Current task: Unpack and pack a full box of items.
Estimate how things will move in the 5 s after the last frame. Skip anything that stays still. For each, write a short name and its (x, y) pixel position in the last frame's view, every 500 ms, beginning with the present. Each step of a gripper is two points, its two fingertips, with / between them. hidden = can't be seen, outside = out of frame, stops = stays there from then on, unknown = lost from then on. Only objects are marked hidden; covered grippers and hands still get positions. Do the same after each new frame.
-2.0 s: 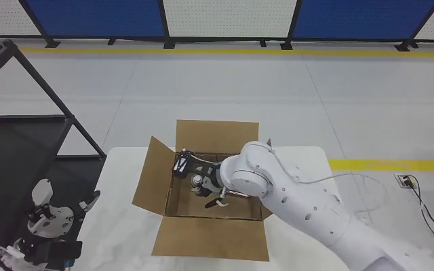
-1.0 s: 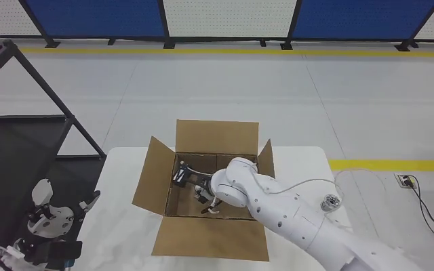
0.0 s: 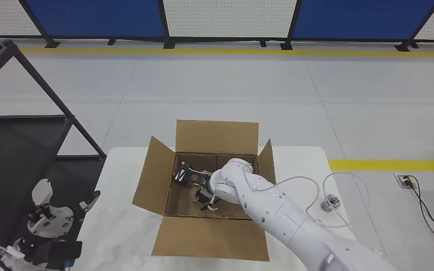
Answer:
round silver metal part: (330, 203) (330, 203) (330, 203) (330, 203) (330, 203) (330, 203) (330, 203) (330, 203) (331, 202) (340, 192) (354, 176)
robot's right gripper: (192, 204)/(207, 174) (187, 197)/(209, 160) (217, 203)/(255, 164) (282, 195)/(332, 187) (293, 203)/(340, 198) (296, 194)/(338, 196) (316, 194)/(357, 204) (311, 198)/(350, 207) (317, 198)/(341, 204) (332, 187)/(350, 192) (330, 172)/(354, 168)

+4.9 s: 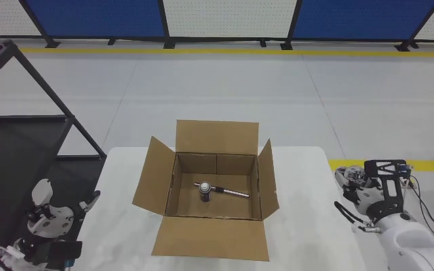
round silver metal part: (354, 176) hidden hidden hidden hidden (220, 191) (220, 194) (221, 195) stops
robot's right gripper: (337, 172)/(360, 172) (273, 174)/(295, 160) (226, 179)/(245, 163) (223, 181)/(240, 165) (207, 187)/(216, 169) (213, 202)/(222, 186) (214, 204)/(223, 189) stops

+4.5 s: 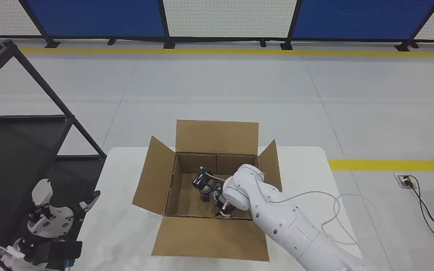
robot's left gripper: (42, 183)/(101, 194) (42, 183)/(101, 194) (42, 183)/(101, 194) (42, 183)/(101, 194) (42, 183)/(101, 194) (42, 183)/(101, 194) (51, 180)/(107, 192) (72, 186)/(117, 202) (81, 163)/(118, 188) (90, 164)/(126, 189) (98, 161)/(133, 186)
robot's right gripper: (216, 204)/(225, 190) (217, 203)/(226, 190) (211, 207)/(231, 181) (208, 198)/(233, 167) (211, 187)/(250, 154) (210, 187)/(250, 154) (262, 159)/(303, 147) (269, 158)/(305, 150) (264, 166)/(286, 169) (245, 180)/(264, 176) (215, 180)/(242, 177)

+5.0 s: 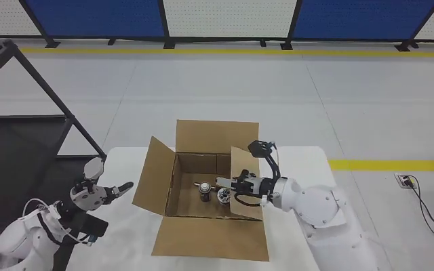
robot's left gripper: (98, 161)/(133, 186) (93, 164)/(129, 189) (92, 163)/(129, 188) (107, 157)/(141, 183) (137, 155)/(161, 184) (169, 157)/(180, 189) (174, 159)/(184, 191) (189, 158)/(192, 192) (195, 159)/(195, 193) (186, 154)/(192, 188) (163, 151)/(181, 184)
robot's right gripper: (215, 180)/(242, 177) (208, 182)/(236, 182) (210, 179)/(237, 177) (217, 178)/(242, 177) (217, 179)/(243, 178) (220, 171)/(239, 180) (224, 167)/(240, 178) (224, 169)/(239, 183) (218, 175)/(235, 186) (217, 174)/(234, 184) (223, 177)/(234, 183)

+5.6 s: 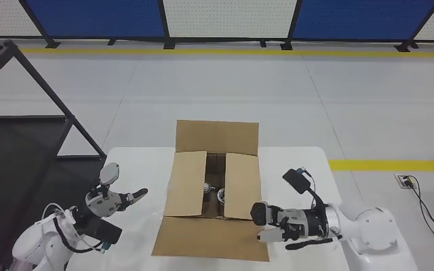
robot's left gripper: (114, 165)/(148, 192) (112, 168)/(147, 195) (104, 158)/(142, 186) (92, 144)/(135, 170) (81, 142)/(127, 167) (69, 145)/(118, 168) (72, 149)/(119, 173) (82, 152)/(123, 178) (92, 131)/(128, 161) (115, 116)/(137, 150) (115, 116)/(137, 150)
robot's right gripper: (260, 238)/(252, 211) (264, 241)/(258, 213) outside/(266, 258) outside outside/(253, 250) (235, 237)/(242, 212) (226, 203)/(237, 193) (225, 201)/(238, 194) (221, 186)/(237, 188) (224, 192)/(240, 193) (218, 177)/(236, 183)

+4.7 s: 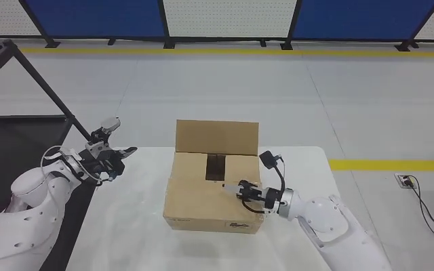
brown cardboard box: (214, 182) (214, 182) (214, 182) (214, 182) (214, 182) (215, 182) (215, 182) (215, 184) (214, 191) stops
robot's left gripper: (115, 116)/(137, 150) (121, 110)/(140, 145) (136, 109)/(145, 145) (134, 108)/(145, 142) (160, 106)/(168, 140) (168, 104)/(173, 137) (170, 104)/(177, 137) (170, 108)/(175, 140) (177, 122)/(175, 154) (185, 134)/(178, 165) (186, 137)/(178, 167)
robot's right gripper: (223, 184)/(238, 188) (216, 180)/(235, 186) (220, 185)/(238, 191) (217, 189)/(236, 193) (225, 199)/(243, 201) (220, 199)/(240, 201) (219, 198)/(238, 199) (218, 195)/(237, 197) (218, 191)/(237, 195) (226, 177)/(240, 188) (241, 164)/(248, 181)

